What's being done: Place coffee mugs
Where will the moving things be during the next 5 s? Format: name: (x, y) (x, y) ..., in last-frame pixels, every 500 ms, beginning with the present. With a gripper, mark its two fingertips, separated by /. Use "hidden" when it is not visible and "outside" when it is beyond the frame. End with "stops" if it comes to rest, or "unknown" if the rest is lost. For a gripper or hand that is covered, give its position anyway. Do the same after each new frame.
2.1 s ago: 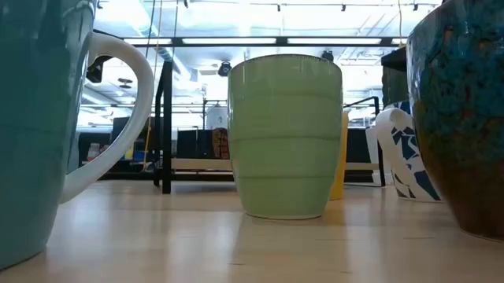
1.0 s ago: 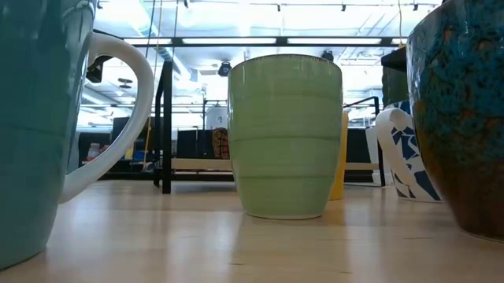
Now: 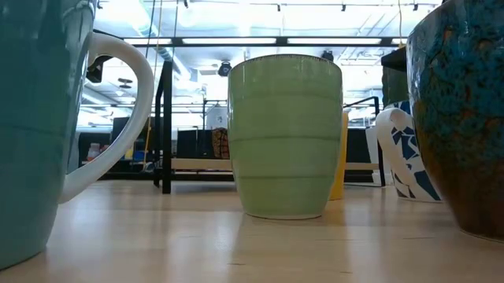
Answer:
robot's left gripper: (128, 50)/(124, 46) (128, 50)/(124, 46) (128, 33)/(124, 28) (125, 13)/(122, 7) (127, 22)/(124, 17) (133, 39)/(132, 36) (133, 40)/(132, 37) (133, 40)/(132, 37) (133, 42)/(133, 38) stops
robot's right gripper: (379, 63)/(379, 63) (379, 63)/(379, 63) (379, 56)/(379, 57) (373, 50)/(373, 51) (331, 61)/(331, 62) (312, 72)/(308, 79) (332, 93)/(320, 98) (337, 129)/(326, 129) (335, 127)/(335, 127) (319, 85)/(319, 85) (313, 114)/(312, 114)

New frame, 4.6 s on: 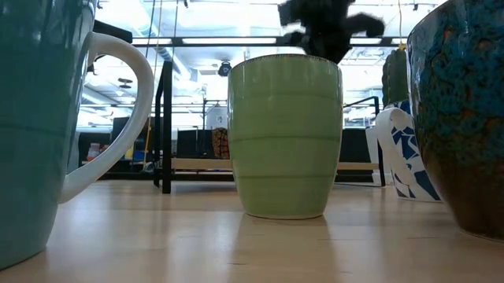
robot's right gripper: (317, 90)/(316, 90) (312, 115)/(311, 115) (315, 124)/(315, 124) (316, 125)/(313, 124) (316, 121)/(313, 119) (311, 100)/(309, 102) (360, 86)/(363, 96) (386, 94)/(397, 103) (387, 117)/(396, 125) (419, 117)/(408, 122) (398, 117)/(402, 120)

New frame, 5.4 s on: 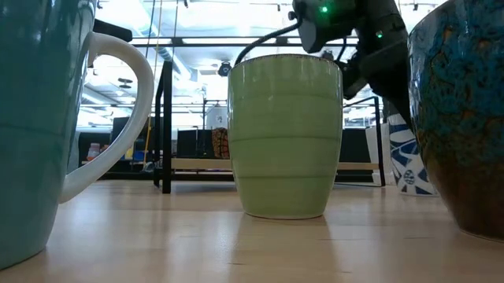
blue and white patterned mug: (425, 153) (413, 145) (369, 122) (352, 130) (346, 135) stops
robot's right gripper: (420, 137)/(422, 137) (418, 127)/(418, 127) (375, 106)/(373, 107) (358, 120)/(357, 120) (354, 125)/(351, 125) (346, 119)/(342, 118) (327, 104)/(320, 103) (323, 116)/(310, 116) (321, 132)/(311, 130) (322, 131)/(315, 130) (324, 126)/(313, 125)

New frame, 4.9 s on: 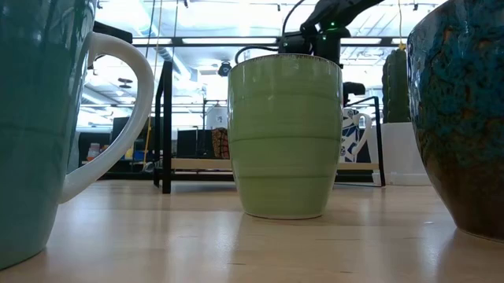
light green ribbed mug: (285, 136) (285, 136) (285, 136) (285, 136) (285, 136) (283, 136) (289, 137) (313, 127) (285, 86) (273, 113) (273, 133)
robot's left gripper: (133, 43)/(133, 39) (133, 43)/(133, 39) (133, 43)/(133, 39) (133, 43)/(133, 39) (134, 51)/(134, 47) stops
robot's right gripper: (326, 130)/(316, 129) (316, 96)/(306, 95) (279, 44)/(275, 59) (278, 27)/(274, 56) (286, 15)/(278, 52) (310, 36)/(294, 61) (299, 89)/(292, 94) (333, 83)/(332, 83) (304, 65)/(304, 65) (285, 96)/(285, 96) (286, 117)/(286, 117)

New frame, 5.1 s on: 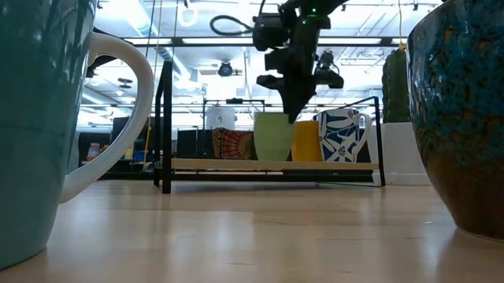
blue and brown glazed mug: (496, 118) (496, 118) (496, 118) (496, 118) (496, 118) (496, 118) (496, 118) (496, 118) (498, 117) (487, 118) (418, 121)
robot's right gripper: (287, 122)/(287, 122) (285, 123)/(282, 122) (288, 124)/(285, 123) (289, 124)/(283, 123) (277, 109)/(272, 106) (263, 59)/(264, 63) (337, 53)/(331, 65) (410, 24)/(393, 46) (471, 67)/(444, 83) (484, 92)/(477, 95) (377, 98)/(375, 99)

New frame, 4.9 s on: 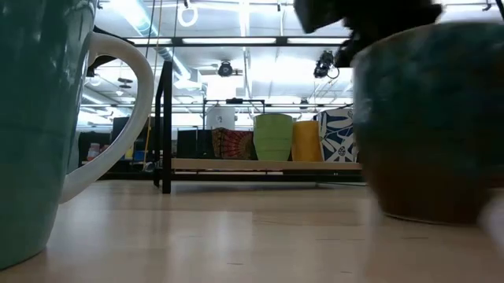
blue and brown glazed mug: (438, 123) (339, 113) (317, 126) (308, 129) (306, 130) (300, 130) stops
robot's right gripper: (393, 103)/(391, 104) (320, 89)/(319, 89) (303, 104)/(302, 104) (298, 108)/(297, 108) (299, 109)/(297, 108) (297, 107)/(295, 105) (290, 95)/(288, 94) (282, 104)/(278, 103) (282, 127)/(276, 126) (285, 130)/(279, 130) (288, 130)/(281, 130)

